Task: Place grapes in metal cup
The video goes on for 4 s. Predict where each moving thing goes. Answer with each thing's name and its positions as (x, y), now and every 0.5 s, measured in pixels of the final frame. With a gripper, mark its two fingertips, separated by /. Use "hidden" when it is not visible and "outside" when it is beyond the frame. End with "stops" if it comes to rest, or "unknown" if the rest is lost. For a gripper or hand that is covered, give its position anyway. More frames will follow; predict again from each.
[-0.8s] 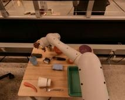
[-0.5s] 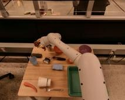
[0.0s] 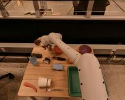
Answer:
dark red grapes: (44, 47) (46, 46) (46, 46) (47, 46) stops
robot's right gripper: (37, 42)/(37, 41) (39, 40)/(39, 39) (40, 39)/(40, 39) (40, 40)/(40, 39) (40, 40)/(40, 39) (43, 41)/(43, 40) (42, 41)/(42, 40) (42, 42)/(42, 40) (43, 45)/(42, 36)

